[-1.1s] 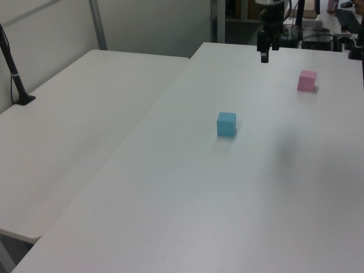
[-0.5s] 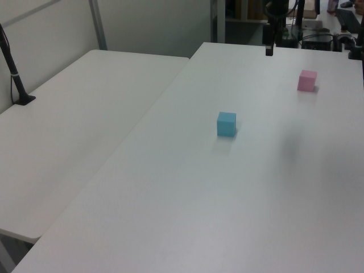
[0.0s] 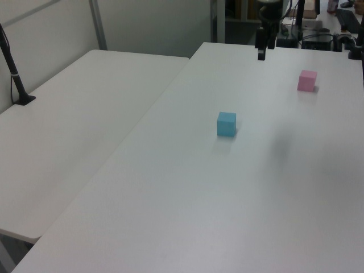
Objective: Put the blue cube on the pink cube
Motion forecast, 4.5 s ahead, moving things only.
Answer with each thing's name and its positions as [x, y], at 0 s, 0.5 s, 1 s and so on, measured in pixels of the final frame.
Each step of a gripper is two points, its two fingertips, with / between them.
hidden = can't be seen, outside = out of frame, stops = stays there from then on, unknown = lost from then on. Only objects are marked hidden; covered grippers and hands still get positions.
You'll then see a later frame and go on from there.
blue cube: [226, 124] [226, 124] [226, 124] [229, 116] [242, 74] [285, 56] [305, 62] [311, 65] stops
gripper: [269, 50]/[261, 60] [240, 86]/[232, 98] [229, 108]/[222, 122] [226, 117]/[222, 127] [242, 69]/[238, 77] [286, 53]/[283, 59] [305, 57]/[302, 64] [311, 60]/[308, 67] [309, 61]/[306, 68] [312, 56]/[308, 66]

